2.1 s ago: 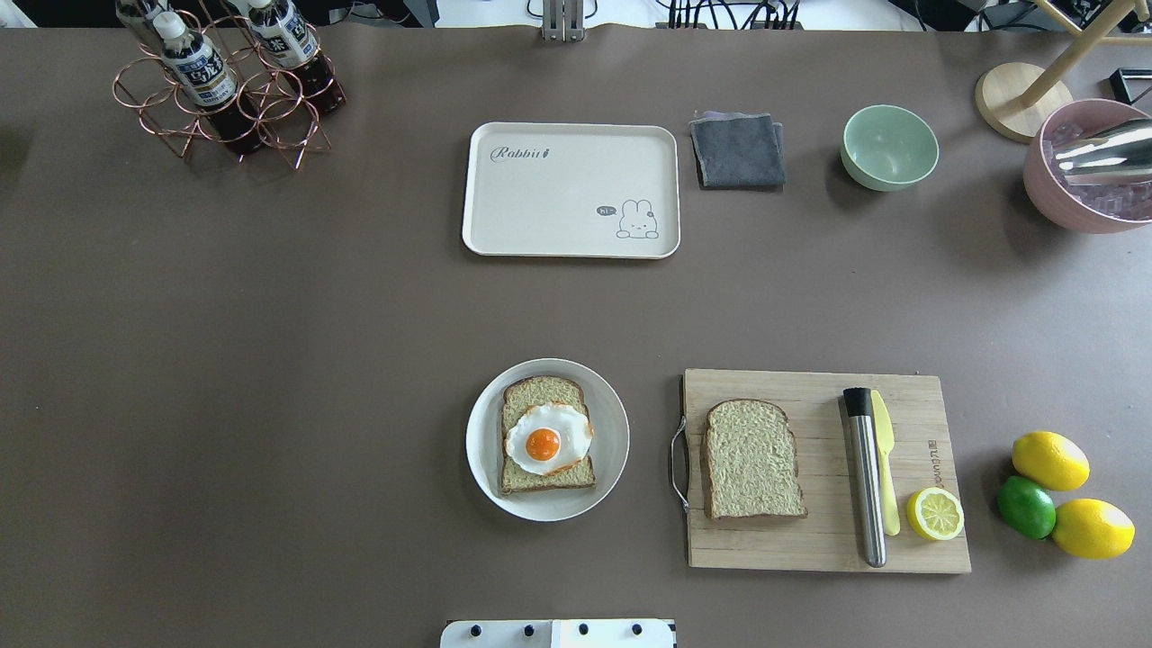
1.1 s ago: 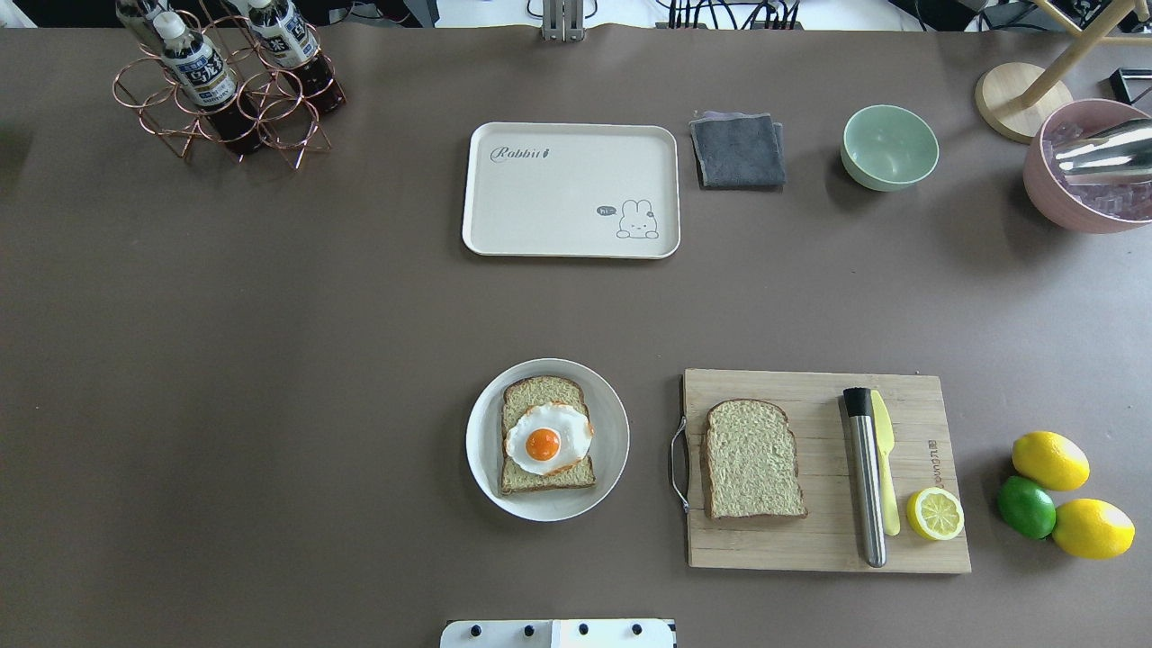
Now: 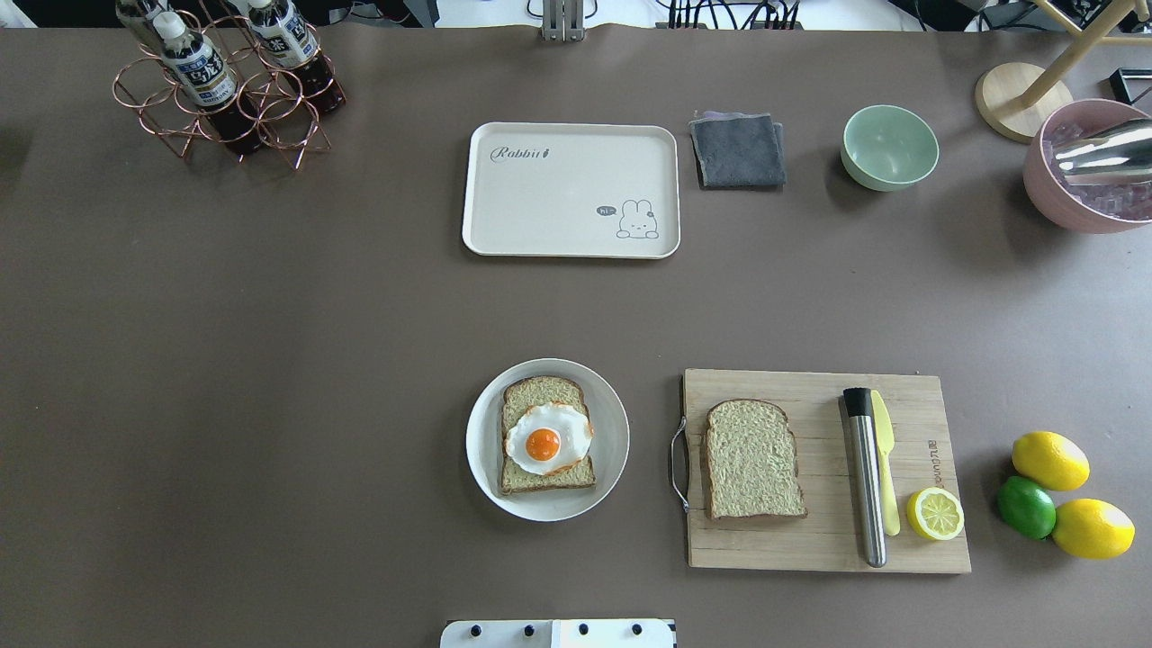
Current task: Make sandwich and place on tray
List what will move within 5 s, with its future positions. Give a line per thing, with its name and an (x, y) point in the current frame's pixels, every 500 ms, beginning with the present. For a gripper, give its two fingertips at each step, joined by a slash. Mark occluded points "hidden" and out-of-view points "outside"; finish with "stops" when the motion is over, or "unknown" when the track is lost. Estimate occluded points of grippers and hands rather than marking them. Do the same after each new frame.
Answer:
robot's left gripper: outside outside outside outside outside outside outside/(1, 199) outside/(41, 208) (3, 202)/(69, 220) (29, 212)/(92, 229) (32, 213)/(95, 228)
robot's right gripper: outside outside outside outside outside outside (1095, 212)/outside (963, 207)/(1027, 202) (844, 246)/(906, 244) (772, 314)/(834, 312) (752, 389)/(813, 379)

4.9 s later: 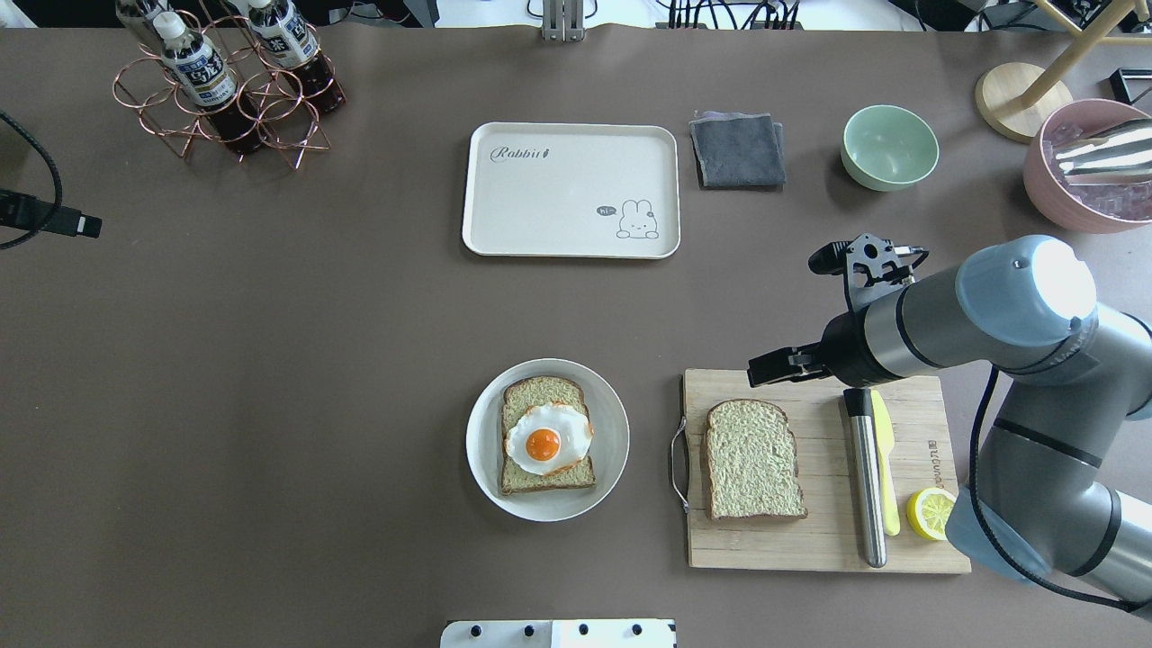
plain bread slice: (752, 459) (752, 459) (752, 459) (752, 459) (752, 459) (752, 459) (754, 450) (756, 441) (722, 431) (682, 420) (626, 426)
robot's right gripper: (753, 376)/(814, 367) (752, 429)/(812, 421) (750, 453)/(805, 444) (756, 461)/(803, 454) (769, 464)/(802, 459) (774, 465)/(801, 461) (783, 462)/(787, 461) (788, 442)/(790, 442) (776, 425)/(778, 425) (726, 413)/(728, 413) (655, 444)/(657, 444)

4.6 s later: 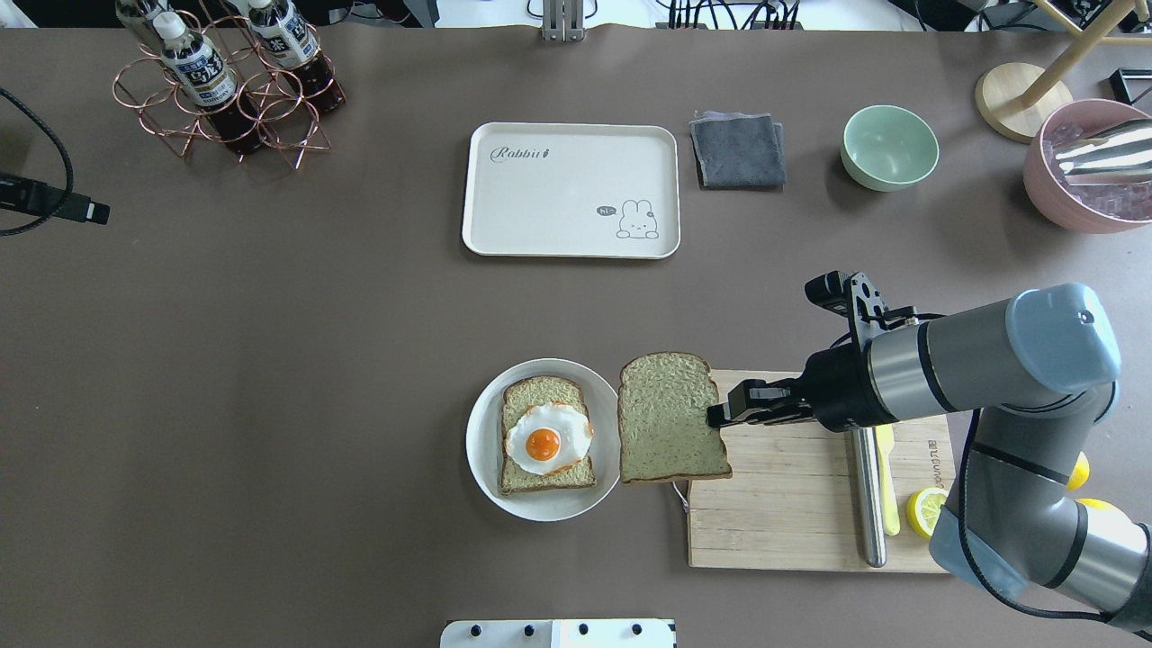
plain bread slice: (671, 418) (609, 429) (554, 436) (540, 416) (544, 421) (547, 426) (542, 435) stops
robot's left gripper: (41, 199)/(103, 215) (42, 200)/(103, 215) (44, 200)/(106, 214) (44, 200)/(106, 215) (45, 200)/(107, 214) (50, 194)/(112, 209) (55, 191)/(116, 205) (56, 190)/(117, 205) (56, 191)/(117, 205) (56, 192)/(117, 206) (141, 190)/(202, 193)
robot's right gripper: (711, 417)/(713, 417) (632, 451)/(634, 451) (596, 439)/(598, 439) (578, 418)/(580, 419) (584, 420)/(586, 420) (585, 428)/(587, 428) (577, 440)/(579, 440) (581, 441)/(583, 442) (581, 437)/(592, 438) (567, 415)/(616, 422) (589, 382)/(641, 394)

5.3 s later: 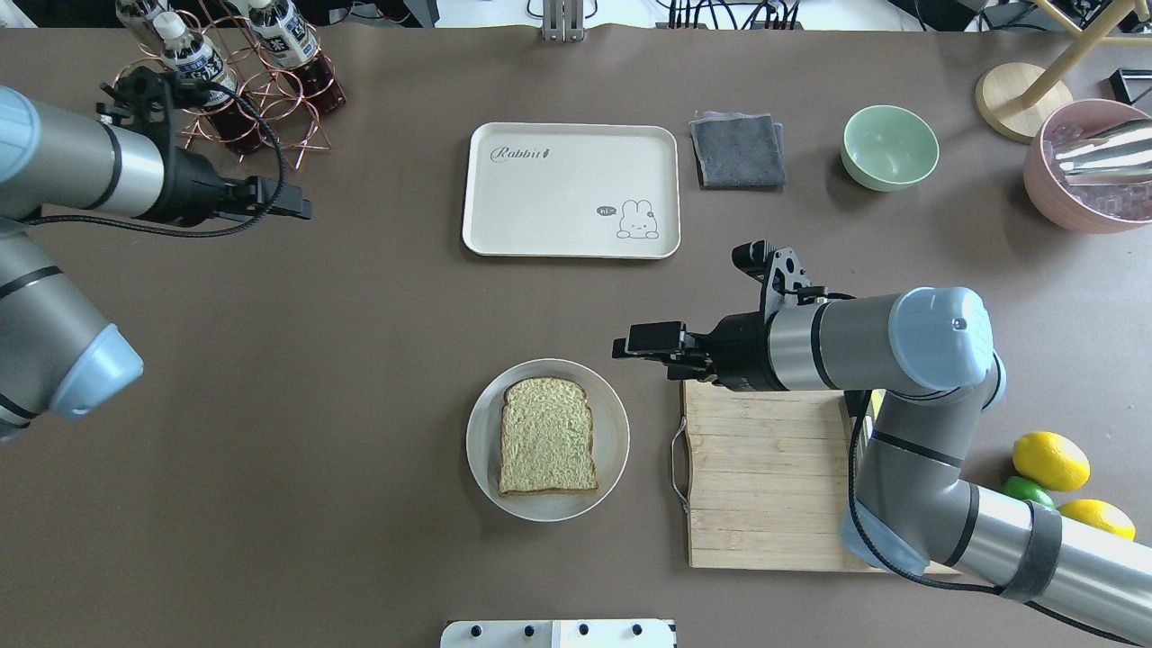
plain bread slice: (545, 436) (545, 436) (545, 436) (545, 436) (545, 436) (545, 436) (545, 436) (545, 436) (552, 451) (560, 458) (568, 455)
robot's left gripper: (250, 213)/(310, 212) (366, 277)/(427, 269) (427, 340)/(489, 334) (430, 353)/(491, 349) (437, 379)/(497, 376) (420, 411)/(479, 410) (442, 435)/(482, 435) (458, 452)/(489, 453) (472, 452)/(489, 452) (482, 445)/(485, 445) (482, 433)/(484, 433)
robot's right gripper: (616, 351)/(667, 369) (733, 261)/(783, 287) (879, 231)/(933, 246) (986, 220)/(1050, 219) (1113, 219)/outside outside outside outside outside stops

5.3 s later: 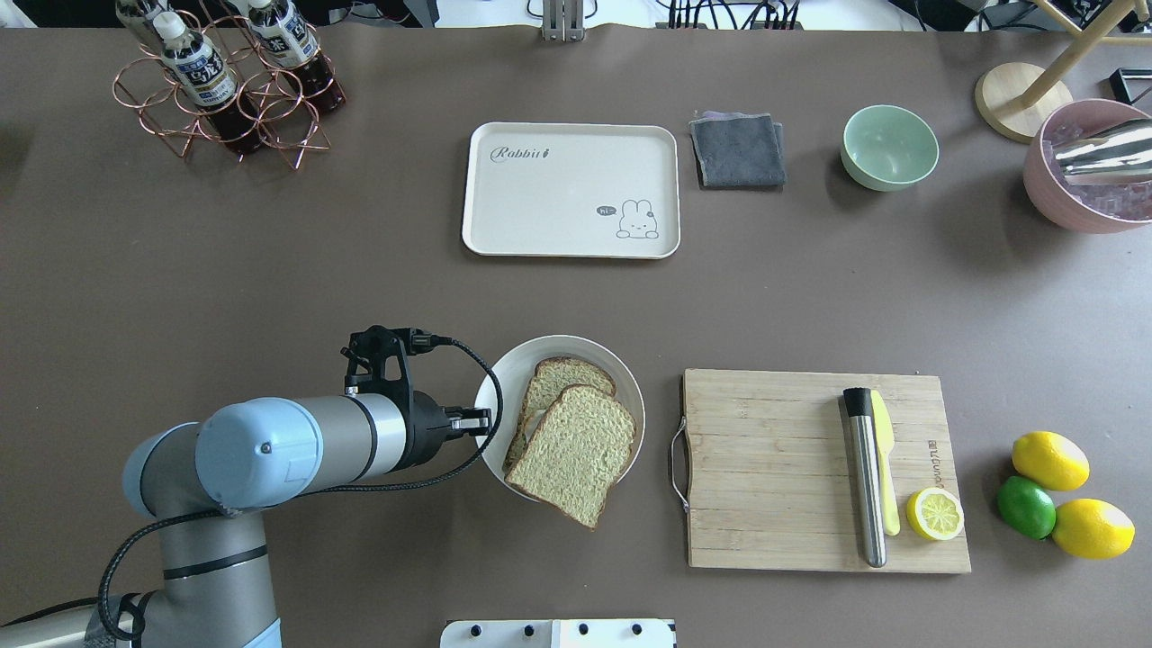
plain bread slice: (572, 454) (572, 415) (594, 357) (610, 304) (608, 254) (601, 218) (601, 196) (601, 175) (600, 169) (597, 175) (596, 178)
round white plate: (560, 419) (558, 384) (573, 339) (583, 295) (579, 249) (573, 214) (571, 192) (570, 170) (568, 164) (566, 171) (565, 175)
bread slice with egg topping: (562, 419) (560, 384) (576, 341) (586, 297) (581, 251) (574, 216) (574, 195) (574, 174) (573, 169) (570, 175) (569, 178)
robot's left gripper: (481, 418)/(483, 418) (478, 384)/(480, 384) (504, 355)/(506, 354) (516, 333)/(518, 331) (512, 300)/(514, 298) (511, 244)/(512, 242) (518, 211)/(520, 209) (518, 209)/(519, 208) (519, 210)/(521, 208) (510, 217)/(524, 201) (501, 219)/(537, 181)

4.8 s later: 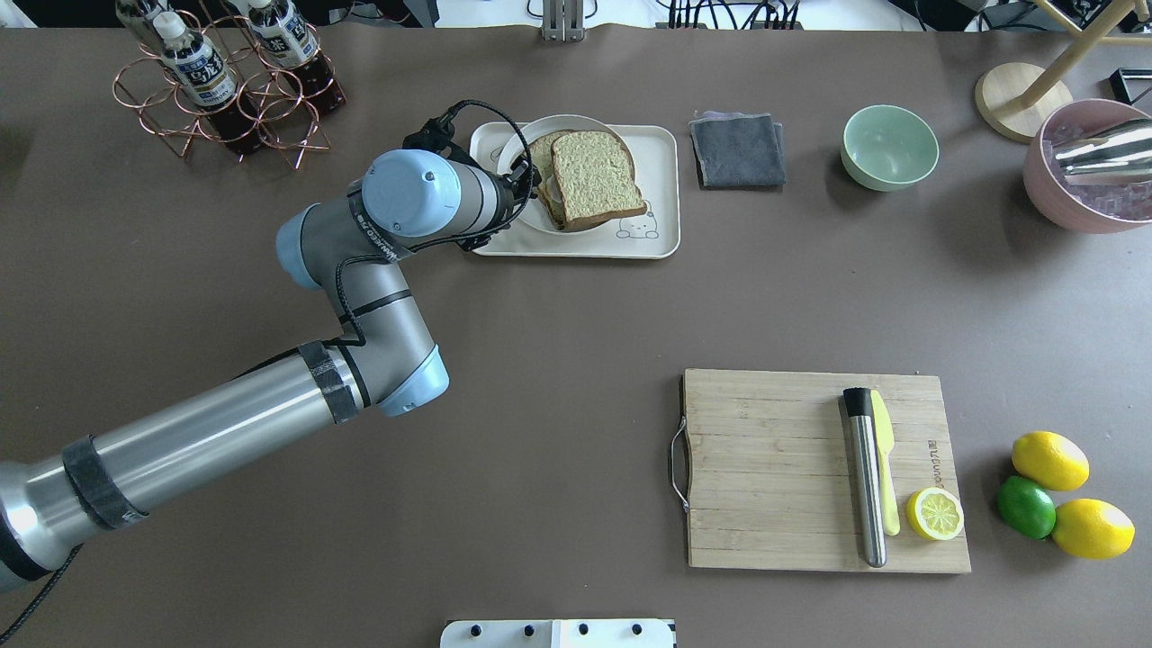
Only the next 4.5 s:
robot's left gripper: (507, 220)/(528, 196) (501, 215)/(545, 171) (448, 232)/(506, 203) (313, 250)/(386, 246) (169, 231)/(251, 231) outside/(51, 225) outside outside outside outside

